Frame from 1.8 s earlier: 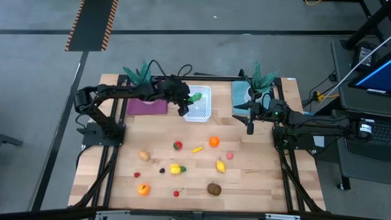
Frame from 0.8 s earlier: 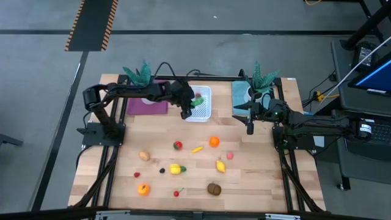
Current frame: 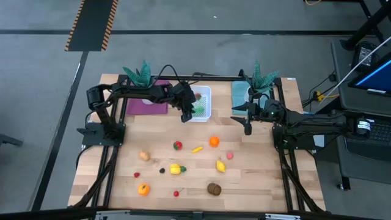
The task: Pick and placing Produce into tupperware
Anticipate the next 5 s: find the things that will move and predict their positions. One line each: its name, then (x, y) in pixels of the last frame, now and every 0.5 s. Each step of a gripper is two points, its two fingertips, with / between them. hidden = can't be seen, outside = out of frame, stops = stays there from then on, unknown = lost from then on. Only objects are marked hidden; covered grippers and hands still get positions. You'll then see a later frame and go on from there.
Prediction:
robot's left gripper: (194, 108)/(195, 112) (195, 107)/(196, 110) (197, 105)/(197, 108) (183, 117)/(183, 119) (171, 124)/(171, 125) (170, 127)/(170, 127) (170, 126)/(170, 128) (169, 129)/(169, 132) (169, 128)/(169, 133) stops
robot's right gripper: (231, 117)/(232, 109) (231, 117)/(232, 109) (231, 117)/(232, 109) (231, 117)/(232, 109) (230, 114)/(231, 107) (230, 119)/(230, 111) (229, 134)/(228, 125) (222, 142)/(221, 133) (219, 141)/(219, 132) (217, 140)/(218, 128) (217, 140)/(218, 128)

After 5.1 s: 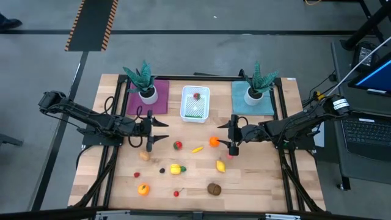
robot's right gripper: (217, 140)/(218, 128) (219, 150)/(217, 139) (219, 150)/(216, 139) (219, 150)/(216, 139) (218, 148)/(216, 137) (218, 147)/(216, 136) (214, 150)/(211, 139) (215, 148)/(213, 138) stops

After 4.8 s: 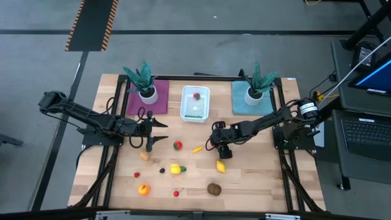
toy orange: hidden hidden (219, 125) (221, 119) (222, 116) (223, 116) (220, 110) (211, 103) (199, 100) stops
robot's left gripper: (168, 127)/(168, 137) (168, 127)/(168, 137) (168, 127)/(168, 137) (168, 127)/(168, 137) (168, 127)/(168, 137) (168, 127)/(168, 137) (164, 113)/(168, 121) (162, 108)/(167, 115) stops
robot's right gripper: (215, 146)/(214, 137) (213, 140)/(213, 131) (217, 129)/(218, 121) (218, 122)/(220, 114) (219, 121)/(219, 112) (220, 120)/(220, 111) (220, 112)/(221, 104) (206, 108)/(208, 100) (195, 102)/(198, 94) (197, 107)/(199, 99) (197, 104)/(198, 96)

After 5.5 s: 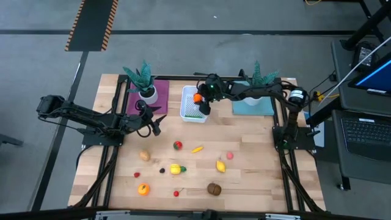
toy orange: (198, 98) (199, 95) (191, 110) stops
robot's left gripper: (162, 108)/(167, 115) (162, 108)/(166, 115) (162, 108)/(166, 115) (163, 114)/(167, 122) (164, 119)/(166, 128) (166, 130)/(167, 139) (170, 138)/(169, 148) (176, 152)/(176, 162) (178, 163)/(178, 173) stops
robot's right gripper: (195, 103)/(197, 95) (196, 100)/(198, 92) (193, 97)/(196, 89) (201, 99)/(203, 90) (220, 122)/(220, 112) (225, 123)/(226, 112) (225, 123)/(225, 113) stops

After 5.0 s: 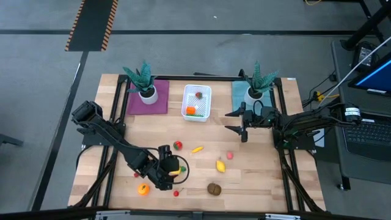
yellow toy pineapple: (177, 169) (177, 169) (177, 169) hidden hidden hidden hidden hidden (174, 155) (172, 149) (170, 145)
robot's left gripper: (177, 161)/(178, 175) (176, 163)/(176, 177) (176, 163)/(177, 176) (176, 163)/(177, 176) (177, 163)/(178, 176) (176, 164)/(178, 176) (175, 165)/(177, 172) (177, 163)/(178, 170) (177, 155)/(178, 162) (177, 147)/(177, 154) (176, 145)/(175, 152)

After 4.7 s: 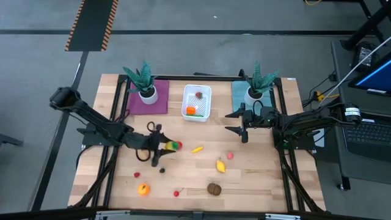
yellow toy pineapple: (170, 146) (170, 145) (170, 132) (170, 119) (172, 110) (179, 104) (188, 98) (190, 99) (189, 100) (191, 99) (192, 97)
robot's left gripper: (176, 143)/(176, 151) (177, 143)/(176, 150) (179, 129)/(179, 136) (174, 111)/(177, 116) (174, 107)/(178, 112) (185, 101)/(187, 107) (192, 95)/(195, 101) (191, 98)/(194, 103) (190, 100)/(192, 106) (191, 98)/(193, 103) (195, 96)/(197, 101)

